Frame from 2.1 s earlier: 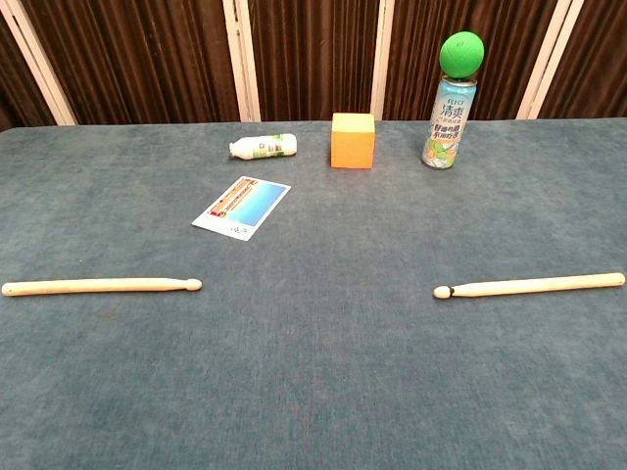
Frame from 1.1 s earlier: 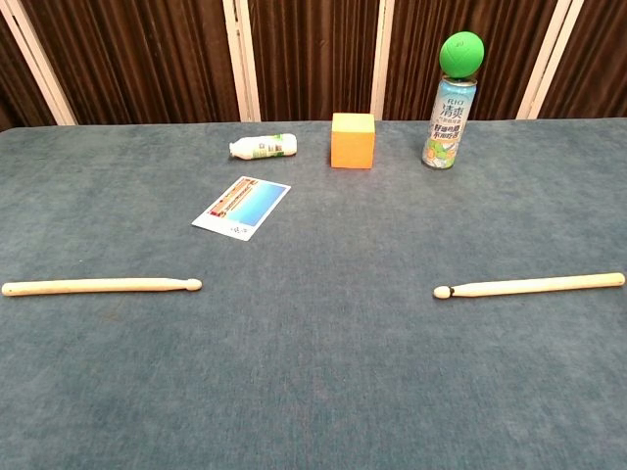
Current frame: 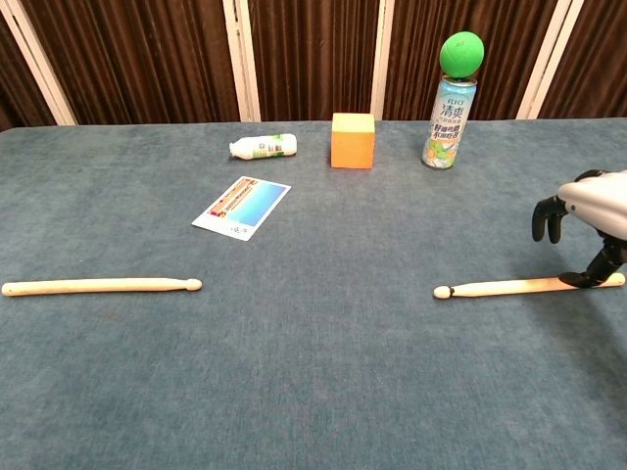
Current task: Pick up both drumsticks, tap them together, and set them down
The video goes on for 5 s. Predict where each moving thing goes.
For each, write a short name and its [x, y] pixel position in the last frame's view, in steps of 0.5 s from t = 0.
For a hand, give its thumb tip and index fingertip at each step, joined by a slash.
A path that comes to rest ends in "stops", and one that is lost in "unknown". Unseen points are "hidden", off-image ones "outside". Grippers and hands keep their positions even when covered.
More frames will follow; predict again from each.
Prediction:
right robot hand: [560, 277]/[538, 239] [571, 294]/[555, 263] [554, 300]/[540, 272] [546, 301]/[535, 277] [539, 300]/[529, 277] [531, 297]/[522, 276] [526, 294]/[518, 271] [523, 296]/[518, 275] [522, 295]/[518, 278] [520, 296]/[517, 279] [516, 297]/[516, 279]

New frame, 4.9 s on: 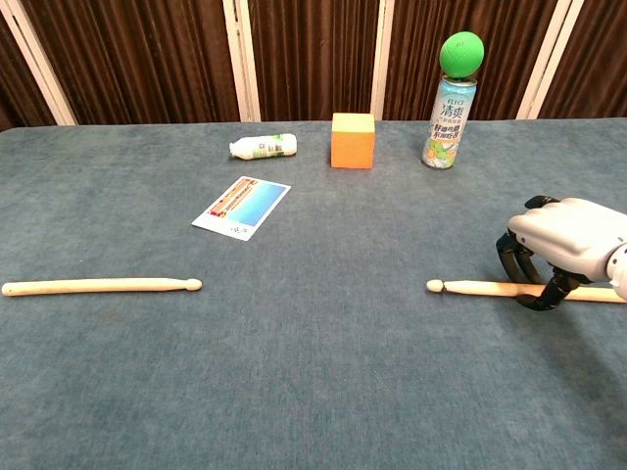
wooden drumstick with black ring: [529, 291] [520, 282] [517, 174] [576, 104] [593, 64] [598, 63] [590, 66] [586, 65] [582, 58] [582, 58] [578, 62]
left robot hand: outside outside outside outside outside outside [25, 285]/[20, 260] [34, 284]/[25, 264] [60, 285]/[52, 266] [76, 294]/[66, 276] [78, 298]/[68, 279]
right robot hand: [517, 299]/[517, 281] [510, 290]/[510, 272] [517, 189]/[525, 168] [573, 117]/[585, 96] [589, 84]/[604, 60] [594, 83]/[610, 60] [587, 87]/[601, 64] [584, 89]/[597, 65] stops

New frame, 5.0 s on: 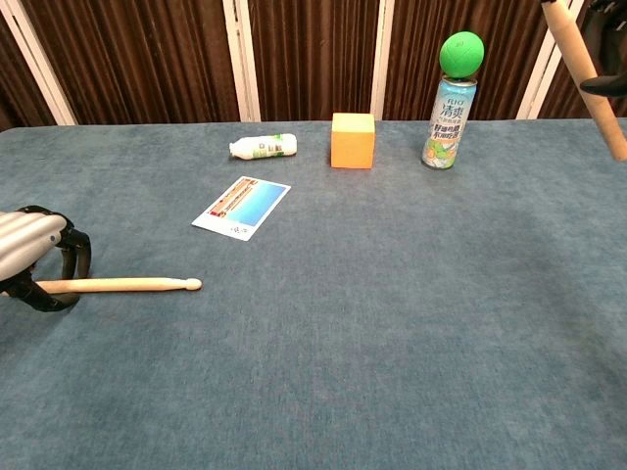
wooden drumstick with black ring: [578, 62] [584, 62] [582, 65] [578, 65] [576, 55] [570, 46] [552, 58] [520, 70] [472, 67] [434, 64] [405, 69]
plain wooden drumstick: [102, 286] [104, 285] [96, 287] [91, 280] [92, 260] [106, 226] [151, 161] [190, 104] [239, 87] [269, 88] [301, 81]
left robot hand: [78, 298]/[68, 279] [82, 295]/[71, 278] [72, 299]/[58, 282] [67, 293]/[49, 276] [71, 274]/[50, 259] [88, 243]/[65, 227] [126, 185]/[103, 167] [158, 135]/[135, 113] [199, 128]/[174, 108] [229, 134]/[202, 116] [257, 131]/[230, 115]
right robot hand: [581, 86]/[594, 63] [586, 85]/[599, 62] [586, 89]/[597, 65] [580, 89]/[592, 65] [577, 79]/[588, 55] [568, 68]/[581, 43] [553, 77]/[562, 52] [521, 85]/[529, 60] [471, 81]/[479, 57] [430, 73]/[438, 50] [403, 84]/[413, 60]

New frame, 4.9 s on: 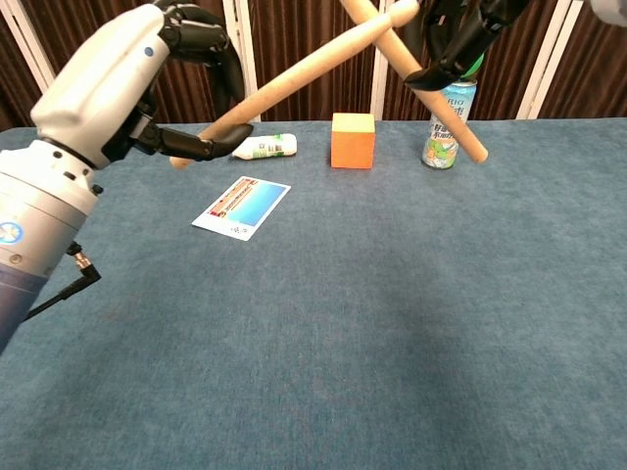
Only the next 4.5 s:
wooden drumstick with black ring: [409, 69] [393, 72] [414, 81] [526, 110] [574, 151] [578, 177] [568, 198] [562, 225] [533, 267] [533, 270]
plain wooden drumstick: [294, 79] [331, 89] [301, 85] [144, 157] [62, 230] [74, 276] [85, 283] stops
left robot hand: [251, 128]/[223, 112] [284, 143]/[255, 127] [256, 138]/[227, 119] [112, 186]/[92, 163] [40, 244]/[29, 222] [22, 280]/[30, 256] outside outside outside outside
right robot hand: [406, 81]/[415, 57] [394, 96]/[404, 70] [413, 103]/[423, 76] [526, 130]/[532, 94] [574, 167]/[579, 140] [578, 192]/[583, 169] [566, 209]/[564, 188] [564, 228]/[548, 194] [567, 238]/[519, 142] [583, 242]/[559, 122]

